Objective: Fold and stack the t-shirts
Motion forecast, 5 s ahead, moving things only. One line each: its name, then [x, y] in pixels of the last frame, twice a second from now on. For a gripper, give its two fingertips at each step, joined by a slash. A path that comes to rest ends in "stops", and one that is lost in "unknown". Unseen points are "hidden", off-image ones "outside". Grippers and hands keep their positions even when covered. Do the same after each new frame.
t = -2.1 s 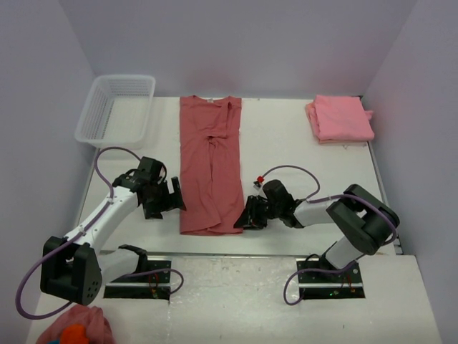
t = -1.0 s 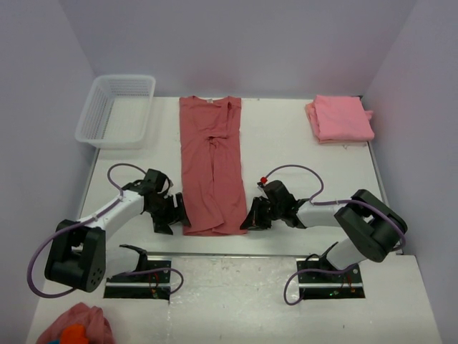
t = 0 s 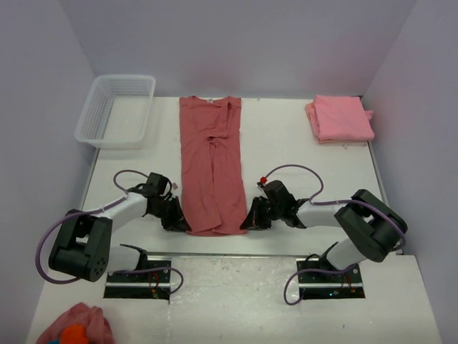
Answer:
dusty red t-shirt: [212, 166] [213, 168] [213, 162] [213, 155] [214, 146] [216, 140] [213, 139] stops
robot's left gripper: [190, 230]/[190, 230] [187, 232]/[187, 232] [186, 223]/[186, 223] [184, 195]/[184, 195] [195, 151]/[195, 151] [194, 149]/[194, 149] [188, 139]/[188, 139] [185, 148]/[188, 147] [175, 131]/[193, 124] [206, 163]/[206, 163] [205, 168]/[205, 168]
robot's right gripper: [241, 228]/[241, 228] [248, 229]/[248, 229] [248, 232]/[248, 232] [241, 195]/[241, 195] [239, 155]/[239, 155] [244, 140]/[244, 140] [241, 141]/[241, 141] [232, 139]/[244, 139] [244, 128]/[247, 128] [228, 165]/[228, 165] [225, 166]/[225, 166]

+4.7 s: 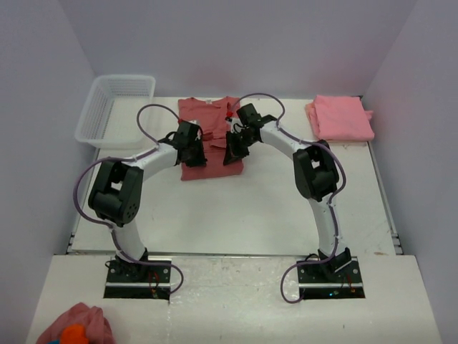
dusty red t-shirt: [210, 138] [210, 139] [206, 160] [203, 178] [203, 180] [203, 181] [203, 183] [205, 186] stops
robot's left gripper: [206, 164]/[206, 164] [205, 169]/[205, 169] [206, 192]/[206, 192] [205, 215]/[205, 215] [203, 219]/[203, 219] [203, 218]/[203, 218] [205, 213]/[205, 213] [207, 207]/[207, 207] [211, 202]/[211, 202] [208, 182]/[208, 182] [204, 156]/[204, 156]
robot's right gripper: [224, 163]/[224, 163] [228, 172]/[228, 172] [237, 197]/[237, 197] [241, 232]/[241, 232] [230, 207]/[230, 207] [233, 201]/[233, 201] [230, 208]/[230, 208] [232, 215]/[232, 215] [231, 216]/[231, 216] [228, 219]/[228, 219] [224, 221]/[224, 221]

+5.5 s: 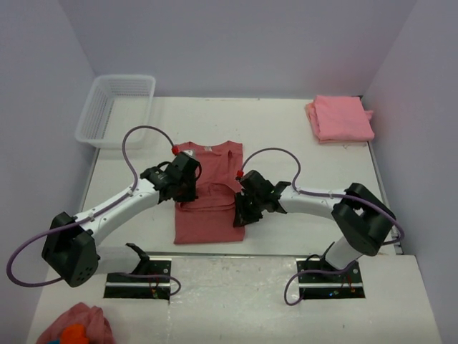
robot's left gripper: [194, 198]/[194, 198] [192, 216]/[192, 216] [193, 221]/[193, 221] [195, 224]/[195, 224] [199, 224]/[199, 224] [204, 223]/[204, 223] [205, 223]/[205, 223] [205, 223]/[205, 223] [208, 223]/[208, 223] [214, 214]/[214, 214] [219, 213]/[219, 213]
robot's right gripper: [234, 225]/[238, 224] [223, 212]/[223, 212] [222, 218]/[222, 218] [210, 209]/[210, 209] [209, 172]/[209, 172] [232, 178]/[232, 178] [239, 193]/[239, 193] [230, 186]/[230, 186] [223, 152]/[223, 152] [242, 195]/[242, 195] [240, 208]/[240, 208]

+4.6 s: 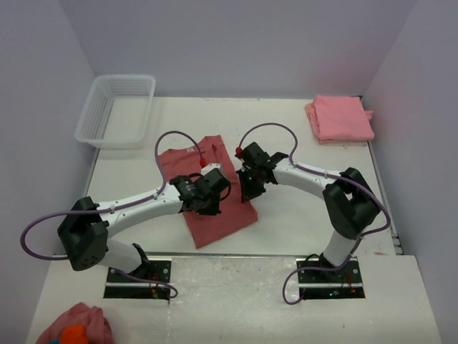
dusty red t-shirt: [208, 190] [208, 190] [207, 189] [205, 188] [204, 188] [204, 188] [204, 188] [204, 187] [208, 187] [216, 190] [222, 191]
robot's left gripper: [215, 211]/[215, 211] [220, 213]/[220, 213] [211, 197]/[211, 197] [194, 168]/[194, 168] [188, 163]/[188, 163] [185, 188]/[185, 188] [186, 193]/[186, 193] [186, 195]/[186, 195] [188, 191]/[188, 191] [199, 192]/[199, 192] [207, 193]/[207, 193]
robot's right gripper: [242, 200]/[242, 200] [240, 209]/[240, 209] [240, 211]/[240, 211] [237, 212]/[237, 212] [229, 196]/[229, 196] [223, 178]/[223, 178] [225, 178]/[225, 178] [229, 188]/[229, 188] [232, 191]/[232, 191] [238, 199]/[238, 199] [246, 201]/[246, 201]

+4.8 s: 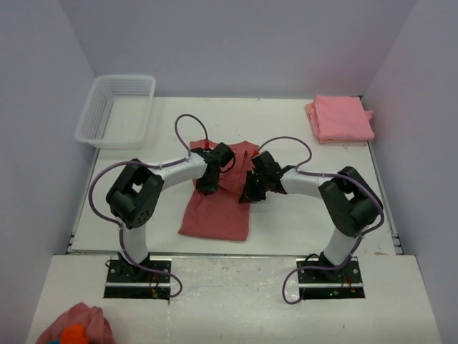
dusty red t-shirt: [220, 191] [225, 191] [230, 191] [230, 191] [230, 191] [230, 191] [230, 191] [229, 191] [229, 191] [229, 191] [232, 193]
robot's left gripper: [207, 193]/[207, 193] [205, 193]/[205, 193] [204, 185]/[204, 185] [192, 176]/[203, 175] [181, 215]/[198, 213] [185, 225]/[202, 222] [187, 222]/[204, 218] [183, 223]/[201, 220] [180, 232]/[198, 229] [198, 233]/[203, 231] [200, 229]/[200, 229]
robot's right gripper: [241, 202]/[241, 202] [254, 197]/[254, 197] [255, 198]/[256, 198] [247, 185]/[265, 185] [263, 224]/[282, 227] [256, 223]/[272, 228] [249, 222]/[262, 227] [255, 228]/[255, 228] [254, 228]/[254, 228] [254, 228]/[254, 228] [258, 231]/[258, 231]

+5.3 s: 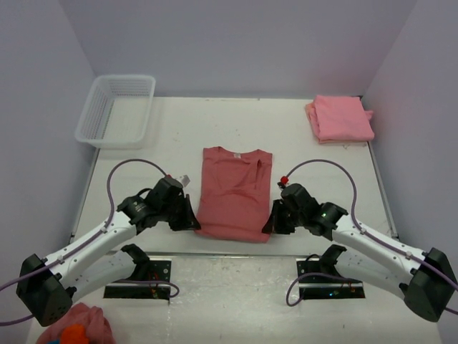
dusty red t-shirt: [235, 196] [234, 200] [235, 184] [235, 178] [235, 175] stops
robot's left gripper: [200, 226]/[200, 226] [197, 229]/[197, 229] [211, 182]/[211, 182] [209, 157]/[209, 157] [197, 127]/[212, 125] [241, 158]/[241, 158] [247, 176]/[247, 176] [244, 150]/[244, 150] [238, 137]/[238, 137] [230, 138]/[230, 138] [223, 151]/[223, 151]
robot's right gripper: [263, 230]/[263, 230] [265, 236]/[265, 236] [263, 197]/[263, 197] [261, 164]/[267, 165] [251, 114]/[272, 115] [261, 178]/[261, 178] [251, 183]/[251, 183] [249, 184]/[249, 184] [246, 162]/[246, 162] [249, 144]/[249, 144] [257, 154]/[257, 154]

